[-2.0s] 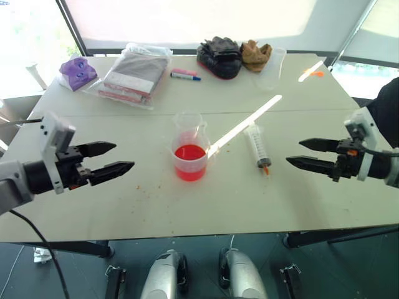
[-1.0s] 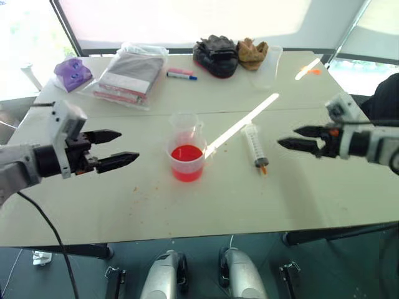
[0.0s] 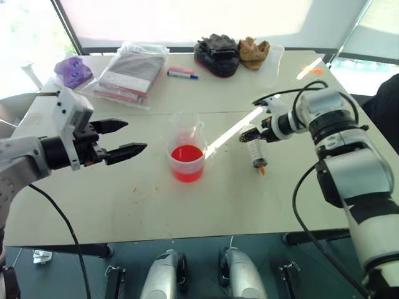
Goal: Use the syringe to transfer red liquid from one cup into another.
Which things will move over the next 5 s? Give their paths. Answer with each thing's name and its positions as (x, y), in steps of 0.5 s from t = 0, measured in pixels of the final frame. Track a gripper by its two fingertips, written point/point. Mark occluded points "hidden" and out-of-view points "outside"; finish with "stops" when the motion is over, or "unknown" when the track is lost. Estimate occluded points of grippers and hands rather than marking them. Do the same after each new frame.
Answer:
clear plastic syringe with orange tip: (255, 146) (257, 110) (260, 74) (221, 61) (181, 87) (180, 103) (176, 108) (177, 107) (174, 108) (176, 117) (181, 123)
left gripper: (128, 123)/(147, 145) (122, 116)/(142, 136) (115, 109)/(138, 127) (132, 75)/(149, 97) (151, 56)/(162, 85) (146, 43)/(155, 77) (156, 32)/(166, 67) (161, 38)/(170, 72) (157, 39)/(166, 73) (172, 51)/(180, 87) (185, 83)/(186, 93)
right gripper: (244, 133)/(239, 140) (250, 99)/(244, 103) (256, 64)/(250, 67) (227, 52)/(207, 56) (189, 80)/(166, 88) (189, 95)/(168, 103) (184, 100)/(163, 109) (185, 99)/(164, 108) (182, 100)/(161, 109) (184, 110)/(165, 118) (187, 114)/(169, 121)

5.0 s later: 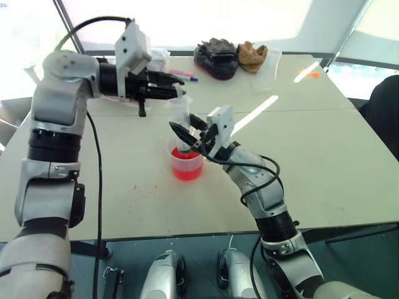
clear plastic syringe with orange tip: (181, 123) (182, 119) (182, 117) (181, 117) (185, 114) (192, 59) (177, 50) (176, 67) (173, 75) (176, 81) (176, 82)
left gripper: (185, 83)/(186, 93) (186, 75)/(186, 82) (182, 68)/(183, 77) (171, 61)/(173, 76) (155, 56)/(158, 75) (135, 86)/(142, 101) (138, 80)/(147, 96) (127, 23)/(139, 40) (159, 9)/(168, 27) (173, 29)/(176, 36) (175, 31)/(178, 37)
right gripper: (187, 114)/(169, 121) (188, 112)/(170, 119) (189, 112)/(170, 119) (189, 113)/(170, 120) (192, 111)/(174, 117) (199, 67)/(176, 72) (186, 48)/(163, 52) (184, 66)/(165, 72) (180, 72)/(162, 79) (183, 78)/(165, 85) (183, 80)/(165, 86)

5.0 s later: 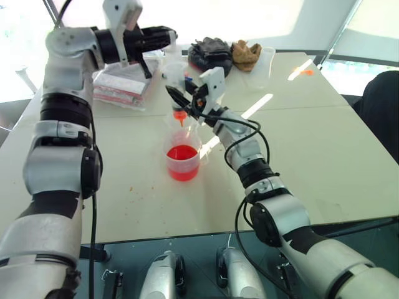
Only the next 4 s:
clear plastic syringe with orange tip: (176, 82) (172, 85) (173, 91) (174, 96) (189, 96) (225, 96) (260, 96) (262, 142) (261, 156)
left gripper: (175, 31)/(178, 37) (173, 38)/(175, 44) (172, 50)/(174, 56) (174, 57)/(176, 65) (167, 64)/(171, 75) (150, 81)/(158, 94) (132, 98)/(145, 113) (140, 124)/(153, 136) (140, 134)/(154, 144)
right gripper: (183, 80)/(165, 86) (179, 82)/(161, 89) (179, 85)/(162, 93) (181, 87)/(163, 95) (194, 88)/(178, 95) (225, 89)/(213, 95) (257, 90)/(247, 94) (257, 133)/(250, 137) (256, 143)/(250, 147)

